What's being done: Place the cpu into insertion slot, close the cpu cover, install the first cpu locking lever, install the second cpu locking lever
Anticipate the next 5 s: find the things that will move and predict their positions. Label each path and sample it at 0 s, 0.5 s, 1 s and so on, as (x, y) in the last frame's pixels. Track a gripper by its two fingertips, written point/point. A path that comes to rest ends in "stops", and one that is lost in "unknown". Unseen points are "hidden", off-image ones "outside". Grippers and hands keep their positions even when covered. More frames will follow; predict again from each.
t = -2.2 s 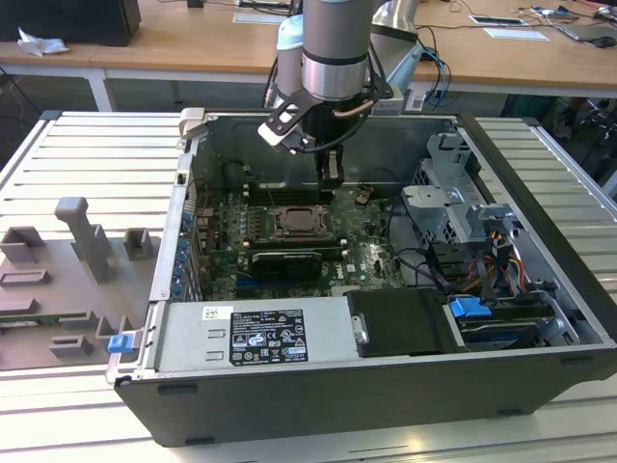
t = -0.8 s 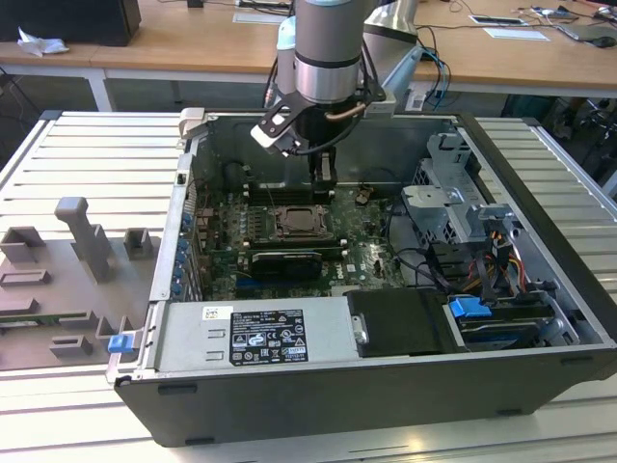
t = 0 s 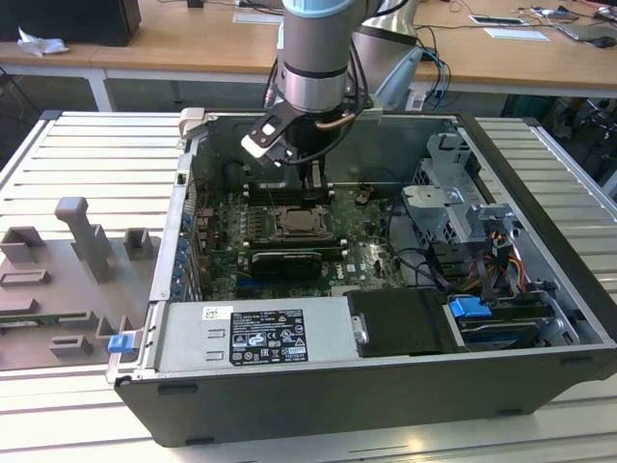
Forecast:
metal CPU locking lever: (316, 218) (315, 218) (314, 218) (314, 218) (314, 218) (314, 218) (308, 223) (300, 229) stops
gripper: (309, 209)/(309, 209) (306, 209)/(306, 209) (304, 209)/(304, 209) (303, 209)/(303, 209) (303, 208)/(303, 208) (302, 204)/(302, 204) (302, 191)/(302, 191) (303, 184)/(302, 184) stops

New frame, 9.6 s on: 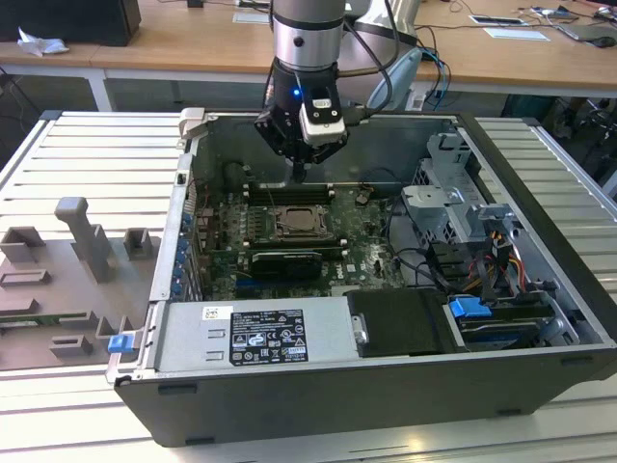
gripper: (300, 182)/(299, 182) (300, 182)/(299, 182) (299, 182)/(299, 182) (299, 182)/(298, 182) (298, 182)/(298, 182) (298, 182)/(297, 182) (298, 182)/(297, 182) (294, 182)/(294, 182) (291, 182)/(291, 183) stops

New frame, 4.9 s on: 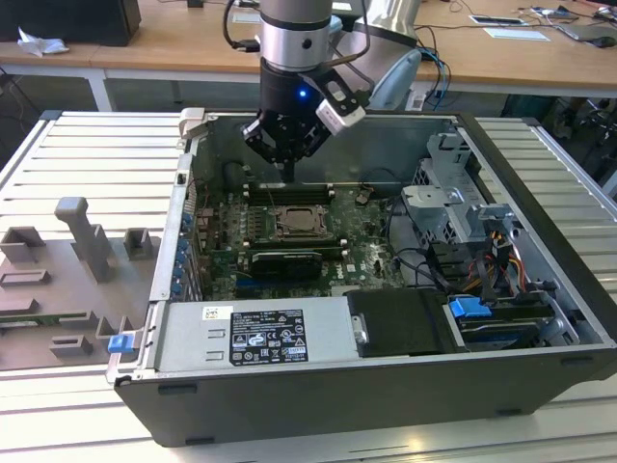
gripper: (288, 183)/(287, 183) (287, 184)/(286, 184) (282, 188)/(282, 188) (268, 189)/(267, 190) (258, 191)/(258, 191) stops

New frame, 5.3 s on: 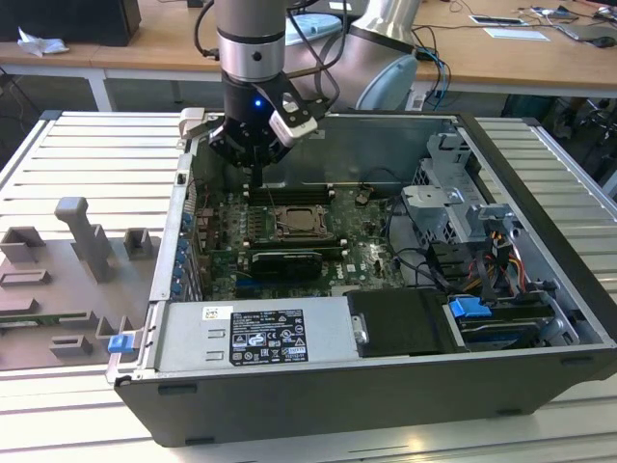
gripper: (258, 187)/(257, 187) (258, 186)/(258, 186) (260, 186)/(260, 186) (263, 187)/(263, 187) (267, 187)/(267, 187) (270, 187)/(270, 187) (271, 189)/(271, 189) (267, 192)/(267, 192) (262, 192)/(262, 192) stops

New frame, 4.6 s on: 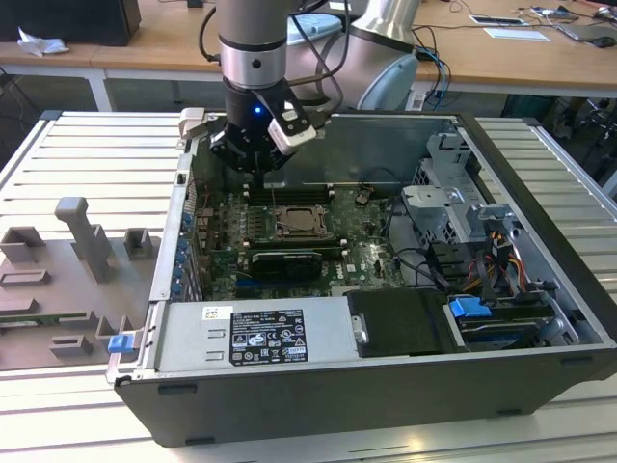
metal CPU locking lever: (274, 196) (274, 196) (276, 196) (281, 197) (286, 198) (291, 198) stops
gripper: (259, 192)/(259, 192) (259, 189)/(258, 189) (261, 187)/(260, 188) (265, 188)/(265, 188) (269, 189)/(269, 189) (274, 189)/(273, 189) (278, 190)/(277, 190) (281, 190)/(281, 190) stops

